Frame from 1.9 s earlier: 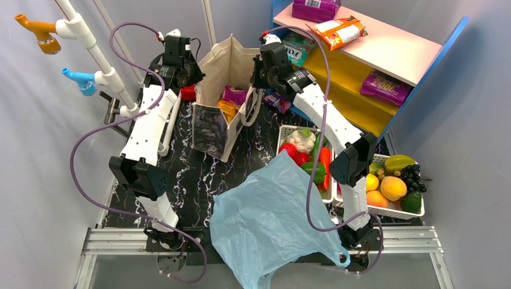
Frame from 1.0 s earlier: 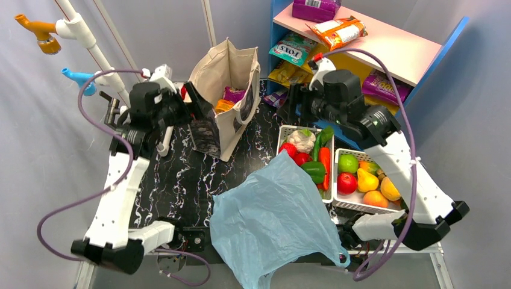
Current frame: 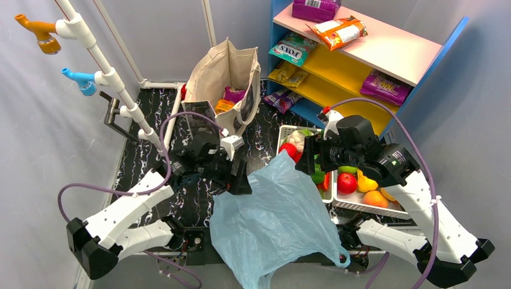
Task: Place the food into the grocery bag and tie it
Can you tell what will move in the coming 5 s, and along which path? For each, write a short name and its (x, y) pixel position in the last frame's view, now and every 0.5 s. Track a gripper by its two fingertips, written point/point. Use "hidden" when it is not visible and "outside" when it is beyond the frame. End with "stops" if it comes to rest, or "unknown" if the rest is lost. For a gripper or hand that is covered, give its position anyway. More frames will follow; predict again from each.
light blue plastic bag: (270, 220) (269, 217) (251, 196) (237, 190) (224, 183) (219, 181) (219, 180) (218, 172) (212, 169) (200, 167) (191, 164)
robot's left gripper: (238, 182)/(251, 190) (244, 187)/(244, 187) (223, 158)/(223, 158) (195, 158)/(195, 158) (197, 148)/(197, 148) (201, 145)/(201, 145) (201, 146)/(201, 146) (190, 141)/(193, 138) (167, 139)/(186, 130) (153, 155)/(176, 156) (155, 156)/(180, 162)
robot's right gripper: (295, 166)/(315, 161) (297, 167)/(316, 162) (294, 159)/(313, 155) (283, 156)/(302, 153) (272, 182)/(288, 173) (265, 201)/(278, 184) (257, 192)/(258, 190) (248, 167)/(248, 167) (214, 141)/(214, 141) (195, 116)/(195, 116) (185, 115)/(185, 115)

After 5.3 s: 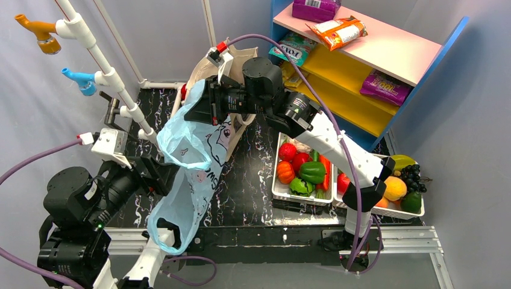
light blue plastic bag: (190, 161) (187, 162) (178, 166) (184, 168) (197, 169) (202, 167) (205, 171) (207, 178) (209, 177) (213, 179) (219, 182)
robot's left gripper: (153, 156)/(177, 162) (159, 160)/(175, 161) (156, 155)/(156, 155) (165, 161)/(165, 161) (188, 150)/(188, 150) (199, 126)/(199, 126) (202, 134)/(202, 134) (201, 141)/(201, 141) (202, 144)/(202, 144) (206, 146)/(206, 146) (208, 155)/(208, 155)
robot's right gripper: (185, 116)/(185, 116) (185, 117)/(185, 117) (173, 119)/(173, 119) (183, 114)/(194, 116) (238, 111)/(254, 108) (248, 155)/(263, 145) (226, 148)/(239, 136) (248, 163)/(259, 145) (228, 155)/(242, 142) (222, 154)/(236, 143) (238, 145)/(238, 145)

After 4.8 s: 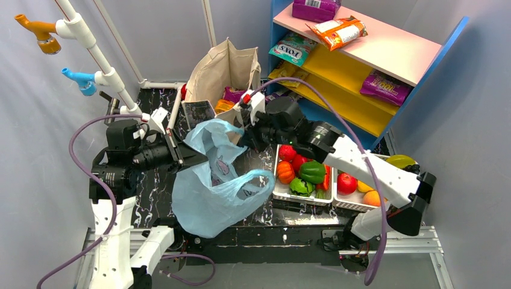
green bell pepper: (312, 172) (312, 172) (312, 172) (312, 172) (312, 172) (312, 172) (310, 172) (308, 171) (307, 167) (300, 137) (271, 128)
robot's left gripper: (207, 158)/(207, 158) (207, 183)/(207, 183) (204, 173)/(204, 173) (205, 168)/(205, 168) (207, 168)/(207, 168) (206, 169)/(206, 169) (206, 170)/(206, 170) (206, 170)/(206, 170) (206, 170)/(206, 170) (207, 167)/(207, 167) (207, 165)/(207, 165)
robot's right gripper: (240, 141)/(240, 141) (244, 117)/(244, 117) (245, 133)/(257, 116) (286, 146)/(304, 135) (300, 166)/(324, 165) (307, 170)/(330, 174) (301, 166)/(323, 173) (298, 167)/(318, 172) (297, 156)/(318, 160) (285, 124)/(303, 128) (263, 114)/(273, 109)

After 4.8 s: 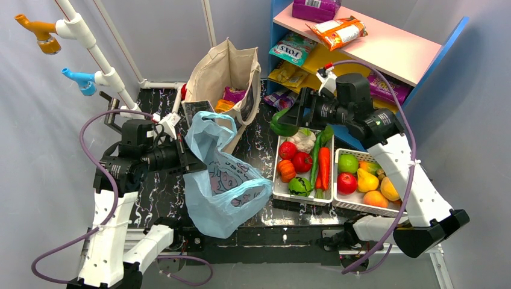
green bell pepper: (284, 122) (253, 136) (226, 149) (214, 164) (220, 175) (220, 177) hidden hidden hidden hidden hidden
robot's right gripper: (280, 119)/(296, 123) (254, 125)/(262, 117) (222, 159)/(230, 145) (212, 174)/(220, 154) (218, 187)/(225, 164) (201, 180)/(208, 155) (196, 170)/(203, 140) (238, 144)/(256, 125) (284, 136)/(307, 133) (293, 140)/(314, 144) (299, 160)/(316, 163)

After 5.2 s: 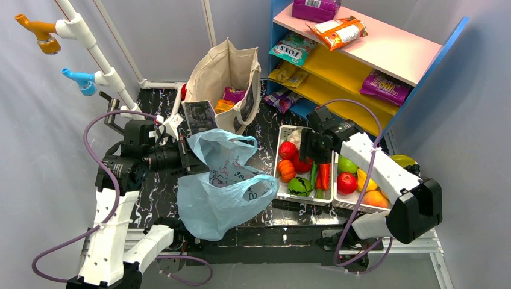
large red tomato: (302, 162) (302, 162) (302, 162) (303, 160) (306, 157) (304, 144) (297, 124) (276, 115) (246, 132) (236, 146) (231, 156)
robot's right gripper: (300, 160)/(315, 163) (302, 162)/(309, 164) (303, 162)/(307, 163) (304, 162)/(307, 163) (305, 162)/(305, 162) (304, 153)/(304, 153) (304, 132)/(304, 132) (293, 116)/(293, 116) (265, 122)/(265, 122) (236, 149)/(236, 149) (220, 165)/(220, 165)

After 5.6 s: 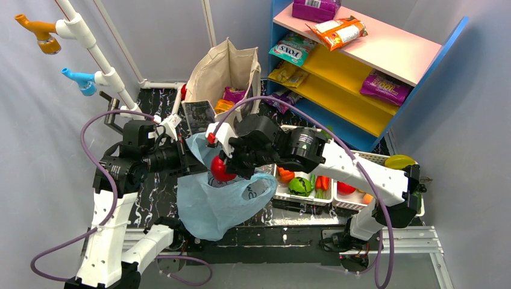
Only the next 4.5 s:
large red tomato: (224, 168) (226, 167) (221, 181) (223, 190) hidden hidden hidden hidden hidden hidden
robot's right gripper: (226, 171)/(226, 171) (224, 170)/(225, 170) (215, 182)/(222, 159) (231, 158)/(244, 135) (262, 142)/(282, 129) (294, 137)/(316, 136) (332, 147)/(355, 154) (365, 146)/(389, 156) (392, 151)/(417, 161) (389, 165)/(409, 177)

